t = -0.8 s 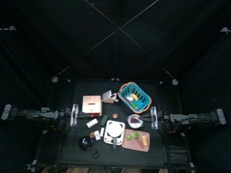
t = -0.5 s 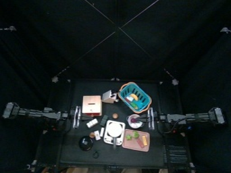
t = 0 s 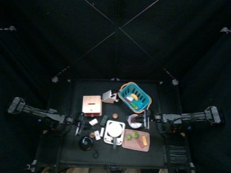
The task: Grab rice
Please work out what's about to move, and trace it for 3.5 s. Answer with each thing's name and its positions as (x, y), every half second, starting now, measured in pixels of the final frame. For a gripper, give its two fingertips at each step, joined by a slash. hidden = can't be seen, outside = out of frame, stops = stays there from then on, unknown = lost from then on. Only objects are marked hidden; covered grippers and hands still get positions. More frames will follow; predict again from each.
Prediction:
left gripper: (91, 128)/(91, 129) (95, 130)/(95, 131) (97, 126)/(97, 127) (97, 121)/(98, 122) (97, 120)/(101, 123) (98, 120)/(105, 125) stops

